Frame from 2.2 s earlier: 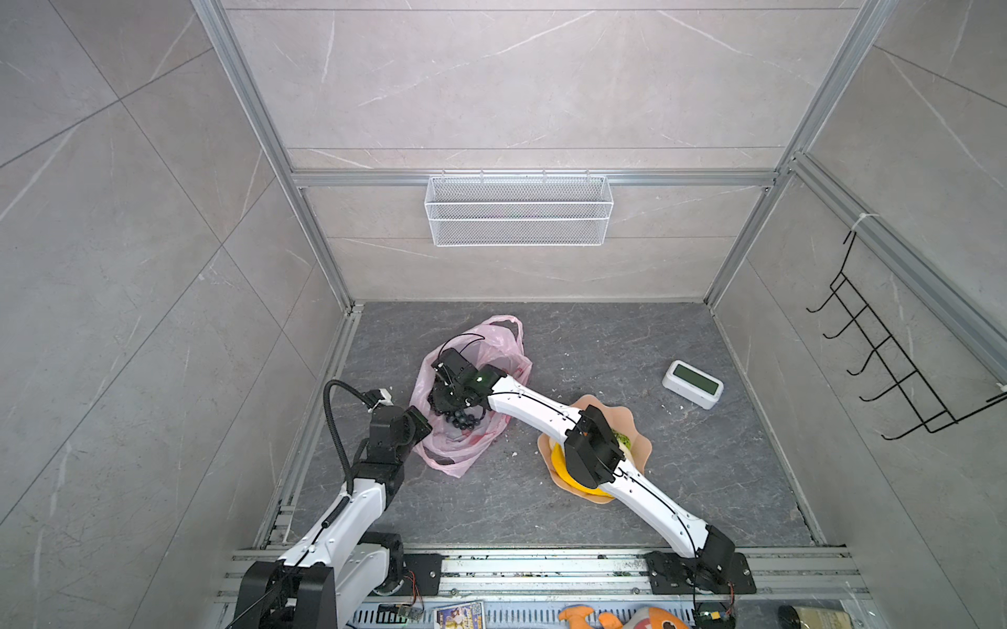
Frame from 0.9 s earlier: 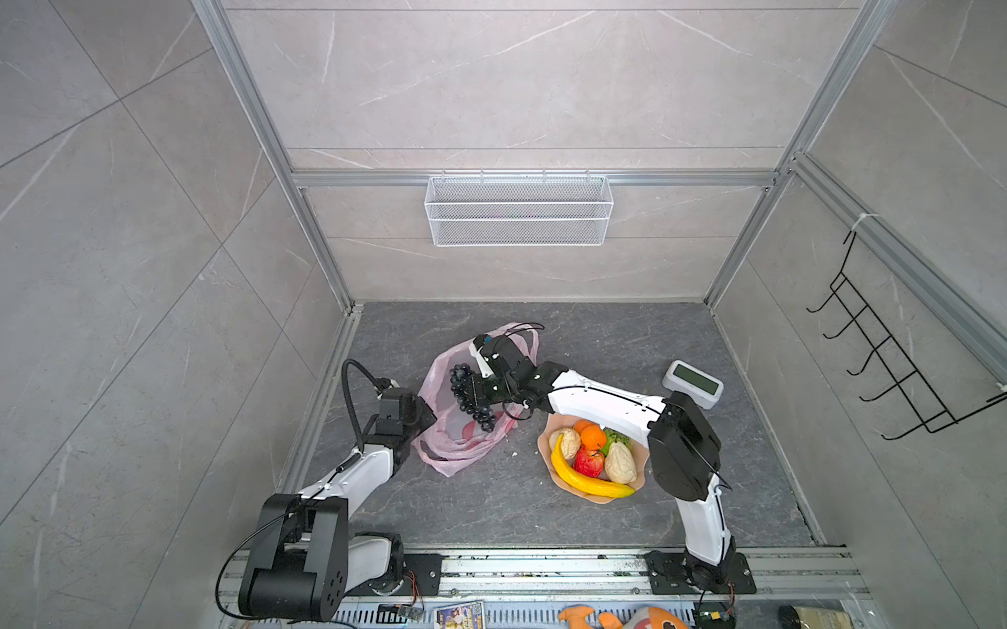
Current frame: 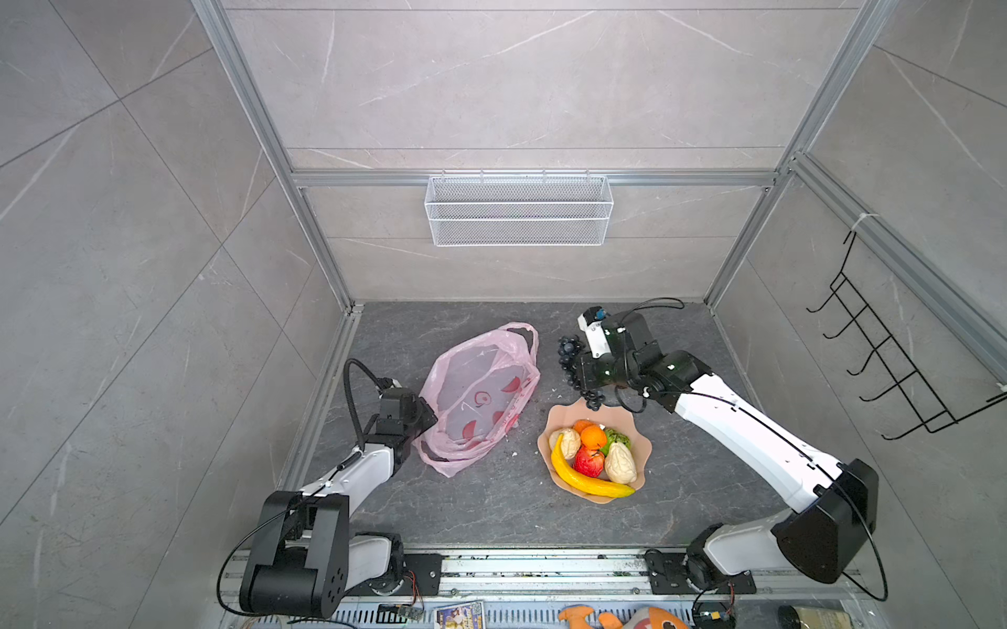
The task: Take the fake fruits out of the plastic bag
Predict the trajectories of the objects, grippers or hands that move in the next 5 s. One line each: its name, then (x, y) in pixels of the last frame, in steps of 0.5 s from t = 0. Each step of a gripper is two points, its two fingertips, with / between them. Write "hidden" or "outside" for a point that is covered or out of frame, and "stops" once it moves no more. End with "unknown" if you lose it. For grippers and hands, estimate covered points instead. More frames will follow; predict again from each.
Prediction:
pink plastic bag: (477, 398) (477, 398) (477, 398) (477, 398) (477, 398) (477, 398) (477, 398) (477, 398) (485, 388) (517, 352) (538, 327)
dark grape bunch: (579, 371) (617, 393) (615, 403) (612, 414) stops
left gripper: (433, 415)/(436, 420) (433, 415)/(436, 420) (433, 415)/(437, 420) (434, 415)/(437, 420) (434, 415)/(437, 420) (434, 415)/(437, 420) (434, 415)/(437, 420) (434, 415)/(437, 420) (437, 403)/(441, 407) (473, 343)/(475, 349) (500, 306)/(501, 313)
right gripper: (581, 365)/(587, 376) (612, 384)/(622, 393) (609, 395)/(619, 403) (606, 406)/(617, 414) (603, 409)/(614, 417) (600, 410)/(612, 418) (598, 409)/(614, 420) (598, 406)/(617, 418) (603, 393)/(620, 409) (625, 393)/(630, 413) (637, 404)/(639, 426)

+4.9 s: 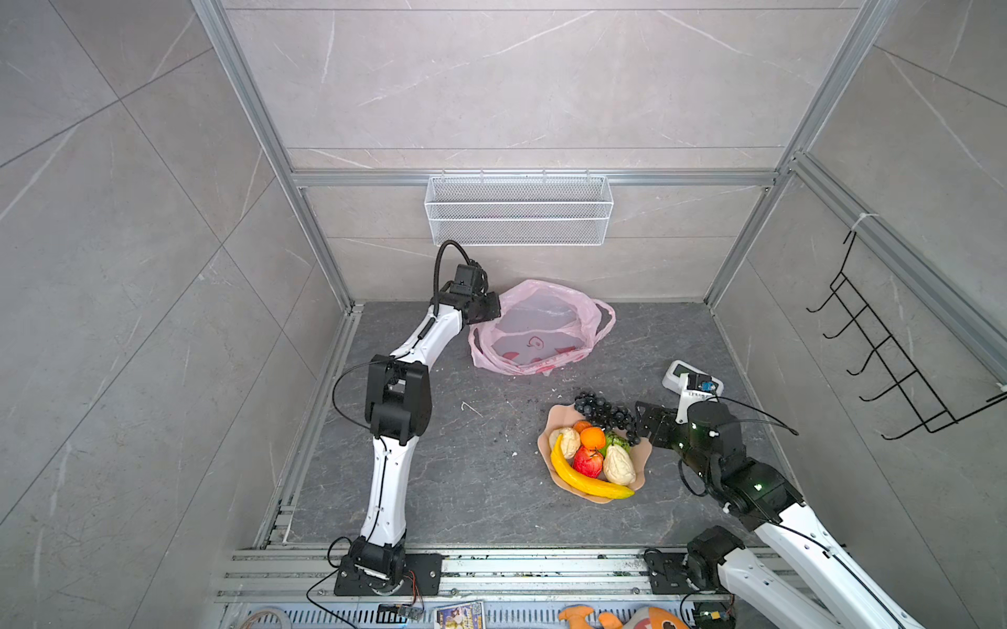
dark grape bunch: (607, 415) (607, 415) (607, 415) (607, 415) (607, 415) (608, 415) (611, 416) (590, 406) (558, 391) (540, 383) (537, 382)
peach scalloped bowl: (595, 450) (595, 450) (595, 450) (595, 450) (595, 450) (595, 450) (596, 451) (576, 441) (546, 425) (529, 416) (526, 415)
yellow banana: (585, 476) (585, 476) (585, 476) (585, 476) (585, 476) (585, 477) (584, 479) (565, 466) (538, 448) (523, 438) (520, 437)
red apple: (588, 461) (588, 461) (588, 461) (588, 461) (588, 461) (588, 461) (588, 462) (568, 452) (540, 436) (525, 426) (523, 425)
orange fruit: (593, 437) (593, 437) (593, 437) (593, 437) (593, 437) (593, 438) (595, 440) (573, 430) (544, 414) (527, 404) (525, 403)
large cream fruit with green leaves: (620, 461) (620, 461) (620, 461) (620, 461) (620, 461) (620, 461) (619, 463) (598, 450) (569, 432) (553, 420) (550, 419)
small beige fruit: (568, 443) (568, 443) (568, 443) (568, 443) (568, 443) (568, 443) (569, 442) (549, 432) (520, 418) (505, 411) (503, 410)
left gripper: (499, 305)/(500, 311) (504, 308)/(504, 321) (527, 330)/(522, 354) (547, 393)/(540, 417) (556, 422)/(548, 443) (557, 430)/(550, 446) (557, 432)/(552, 441) (535, 423)/(532, 430) (506, 411)/(503, 419) (490, 406)/(487, 415) (484, 400)/(481, 414)

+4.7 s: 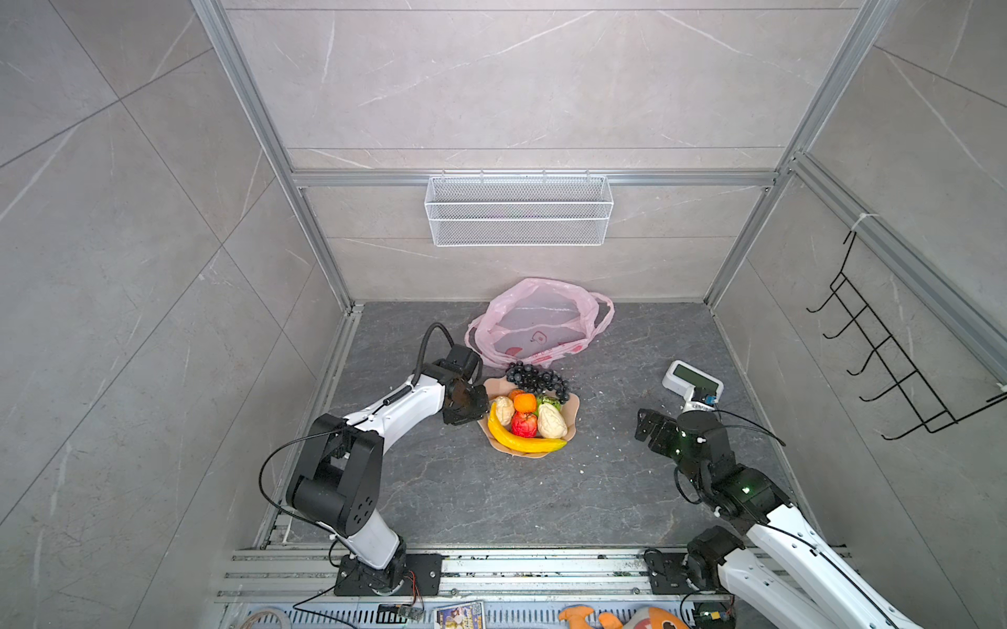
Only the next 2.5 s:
left gripper: (488, 406)/(485, 415) (481, 396)/(478, 414) (447, 384)/(436, 400) (430, 400)/(415, 407) (423, 403)/(407, 405) (422, 404)/(406, 405)
right gripper: (639, 410)/(637, 436) (647, 404)/(642, 431) (649, 391)/(642, 416) (640, 393)/(637, 416) stops

